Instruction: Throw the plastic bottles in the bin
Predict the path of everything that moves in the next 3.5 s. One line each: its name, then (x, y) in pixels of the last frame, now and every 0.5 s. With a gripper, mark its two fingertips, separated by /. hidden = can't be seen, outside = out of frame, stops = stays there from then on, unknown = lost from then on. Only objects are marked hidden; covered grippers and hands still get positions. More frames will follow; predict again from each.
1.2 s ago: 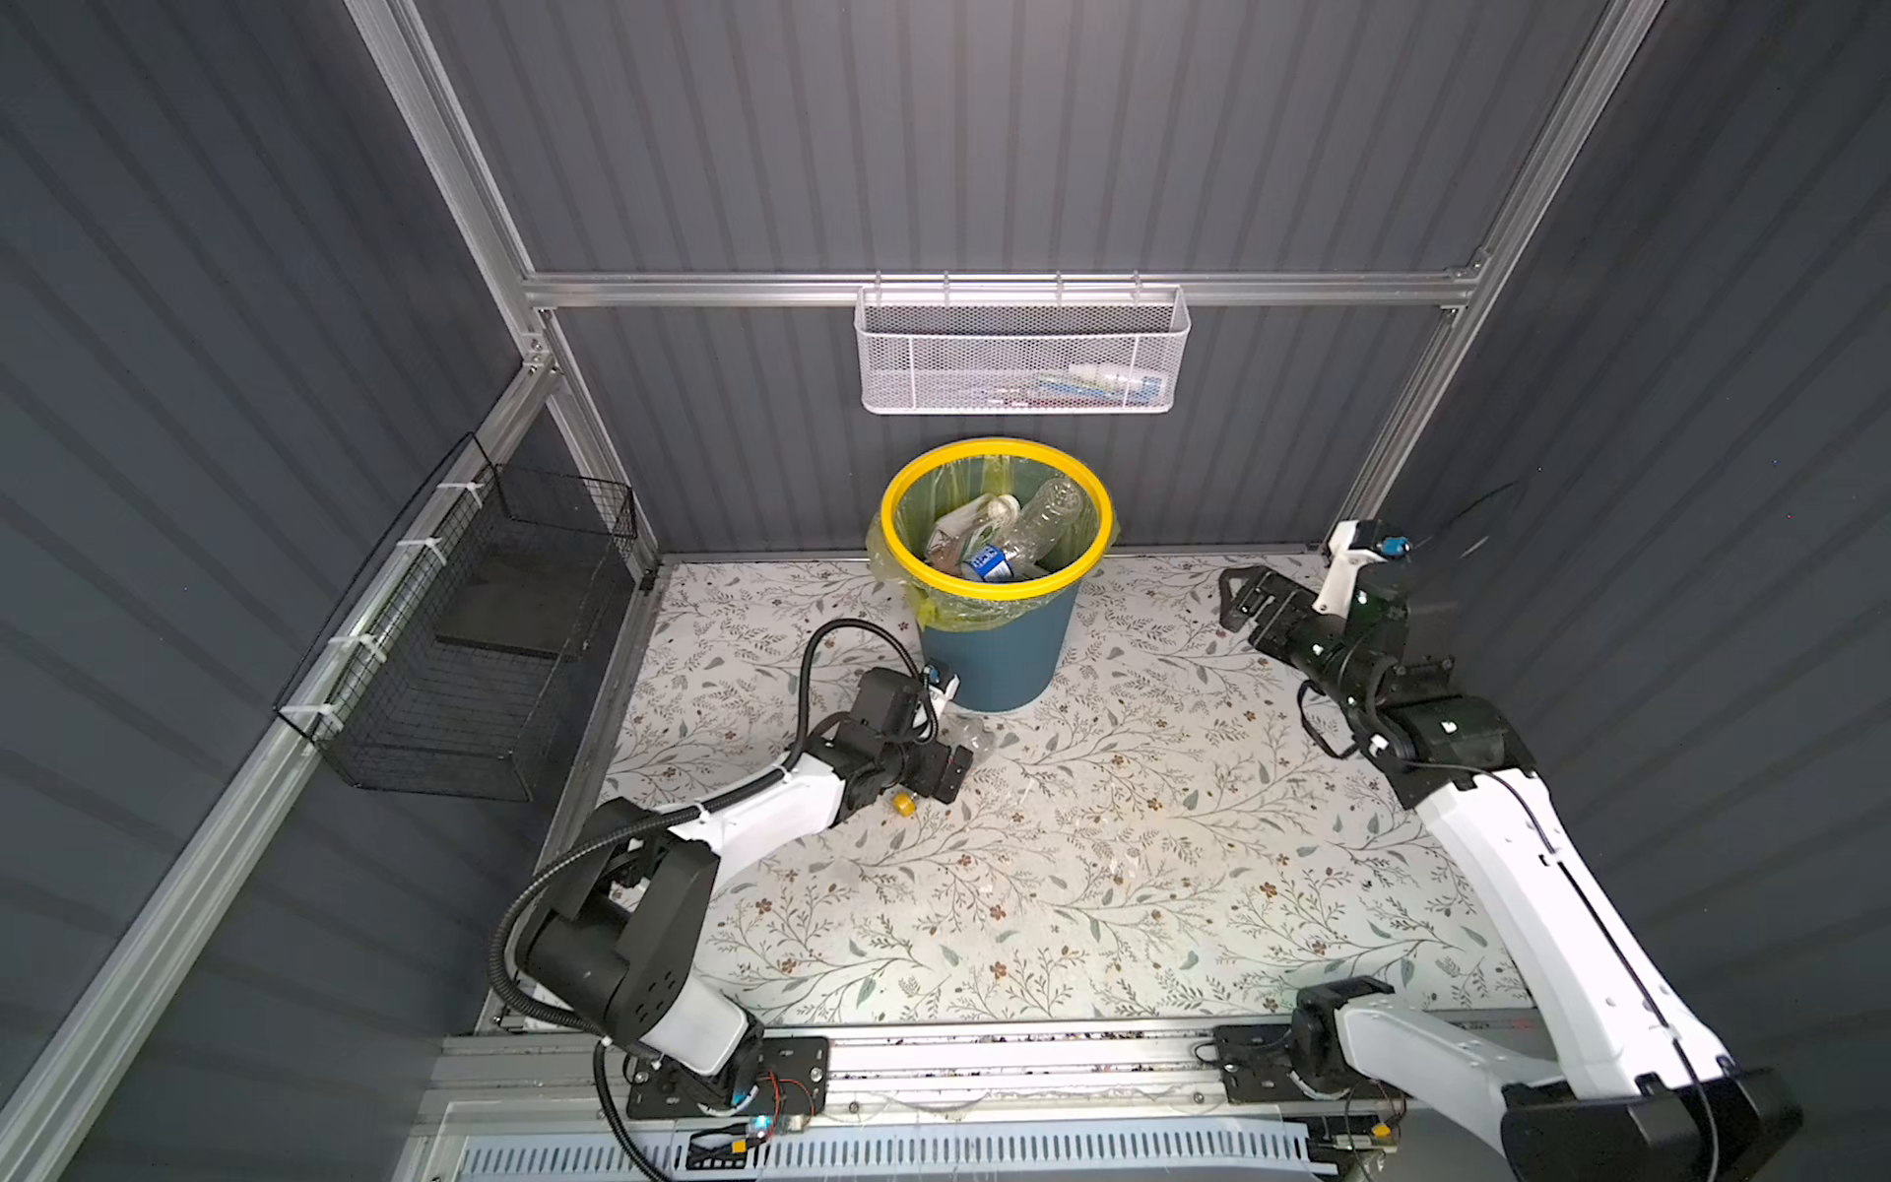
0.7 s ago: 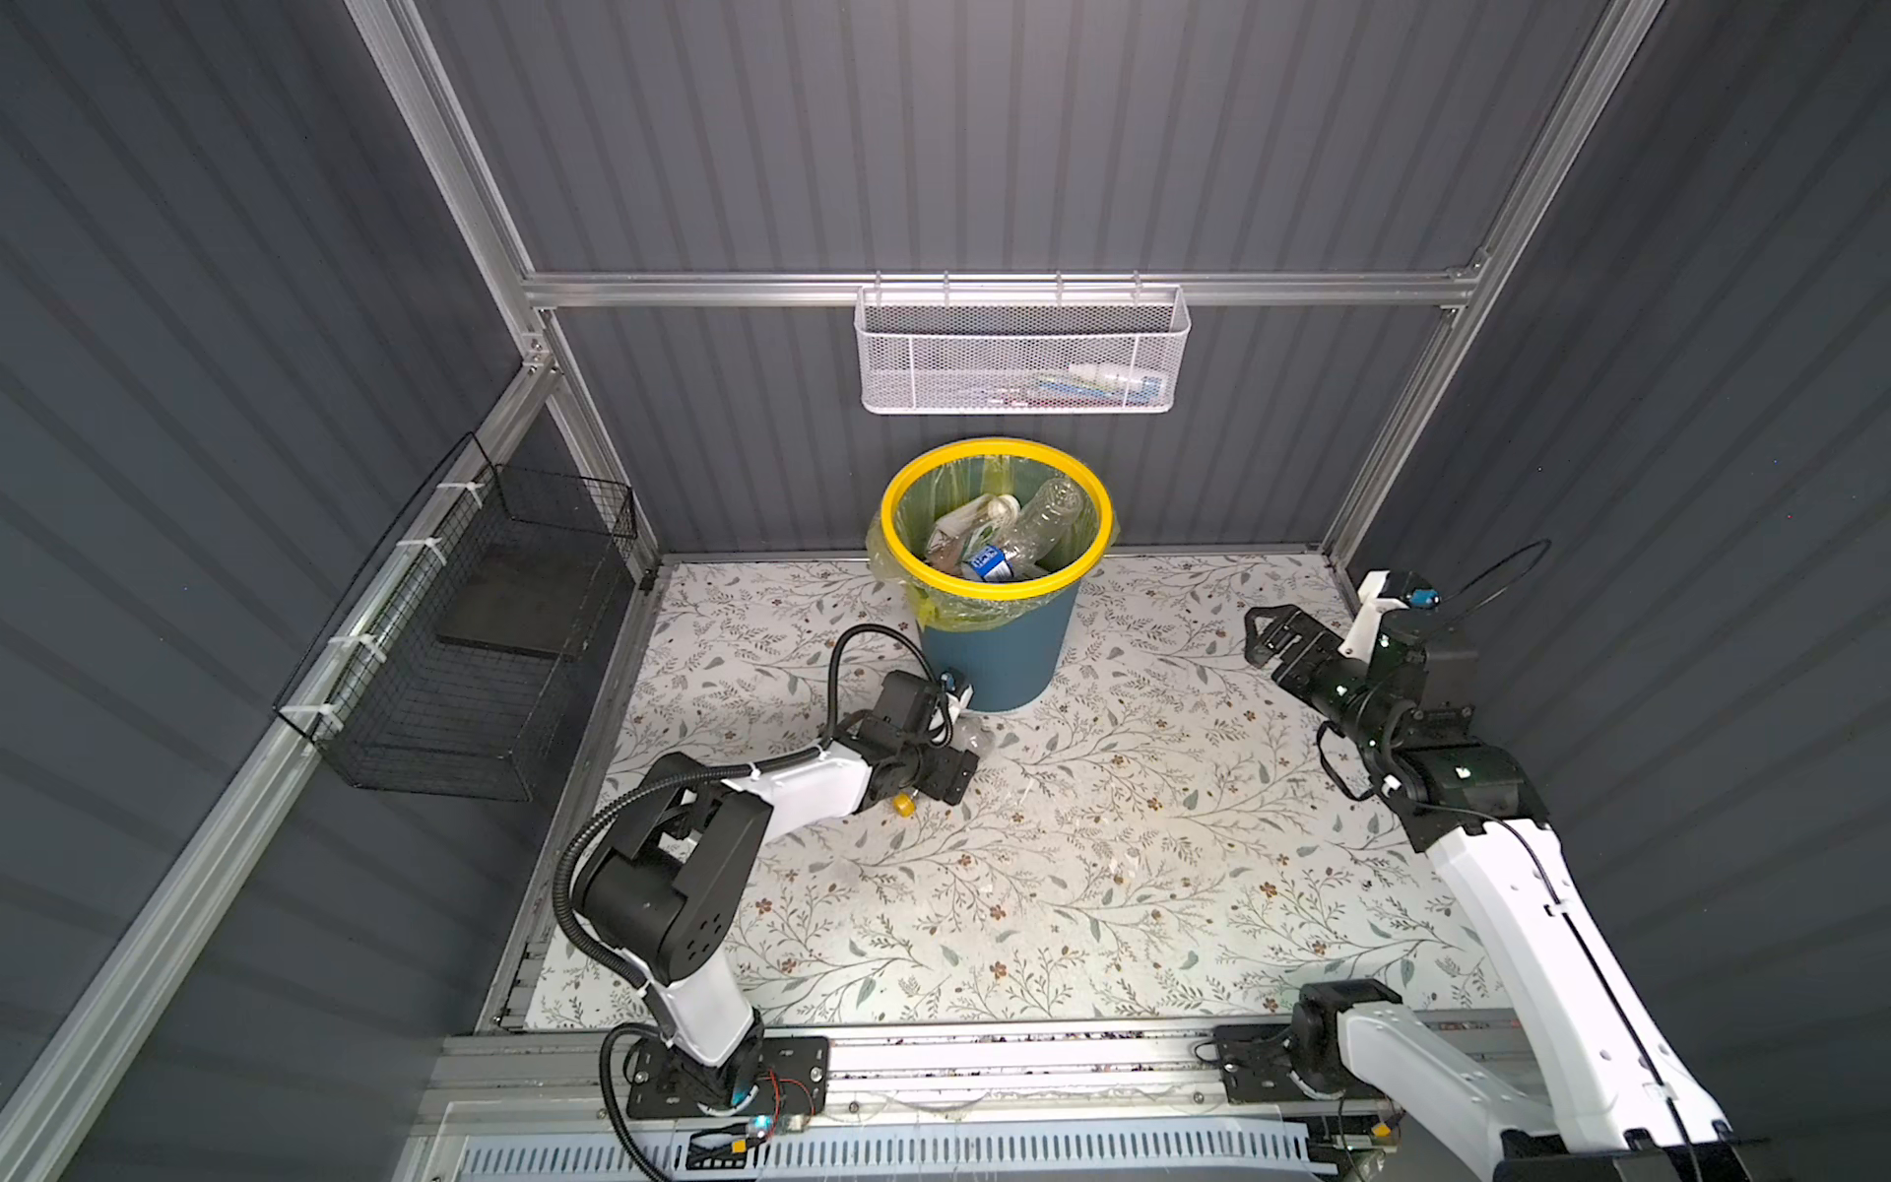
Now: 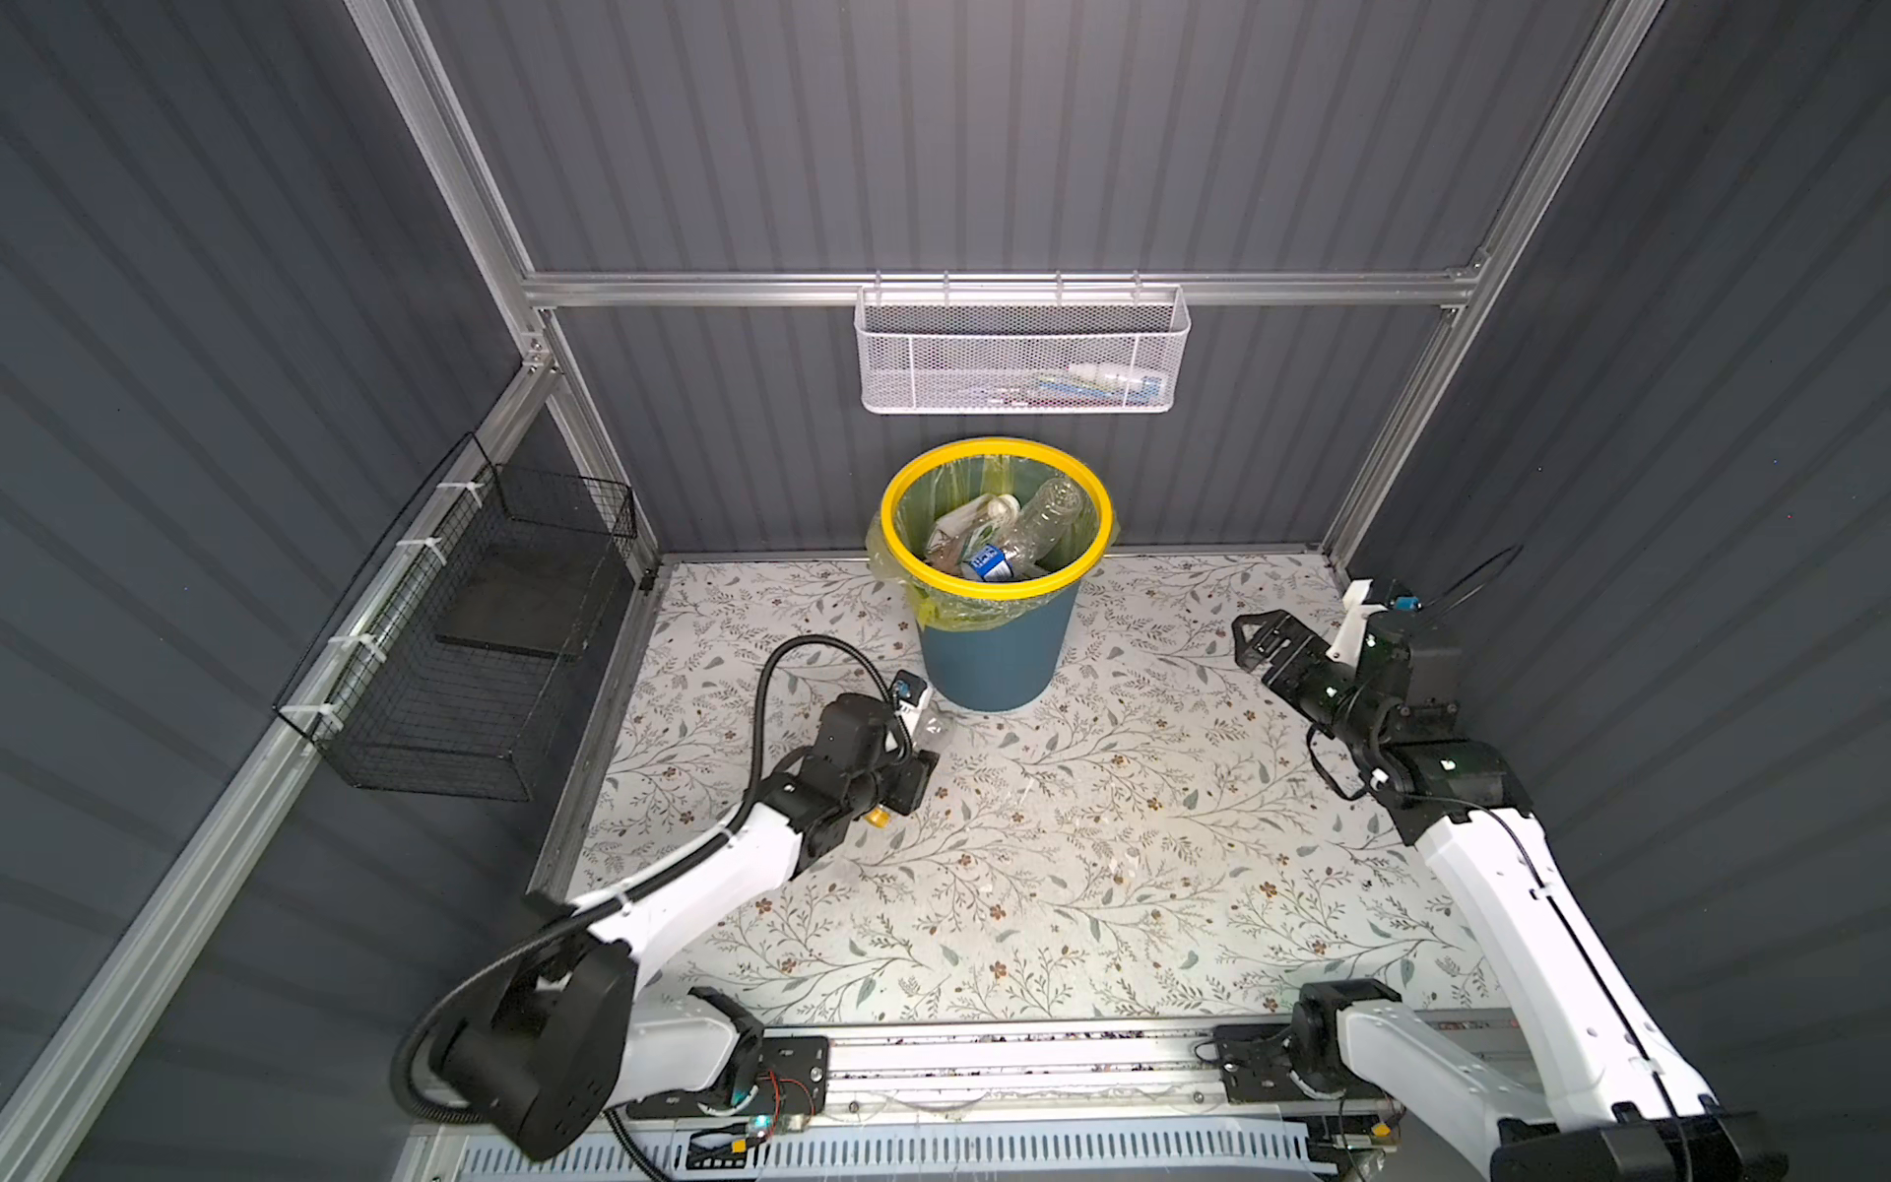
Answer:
clear plastic bottle with red label: (910, 762) (951, 536) (995, 399) (1031, 531) stops
left gripper: (898, 742)/(934, 768) (928, 545)/(985, 550) (951, 409)/(1013, 409) (883, 537)/(907, 576) (774, 674)/(797, 710) (772, 730)/(798, 755) (790, 714)/(814, 730) (792, 712)/(816, 727)
right gripper: (1238, 621)/(1241, 662) (1228, 630)/(1234, 672) (1221, 642)/(1229, 683) (1228, 658)/(1229, 698) (1253, 684)/(1240, 721) (1272, 709)/(1250, 746) (1255, 701)/(1237, 742) (1253, 700)/(1235, 742)

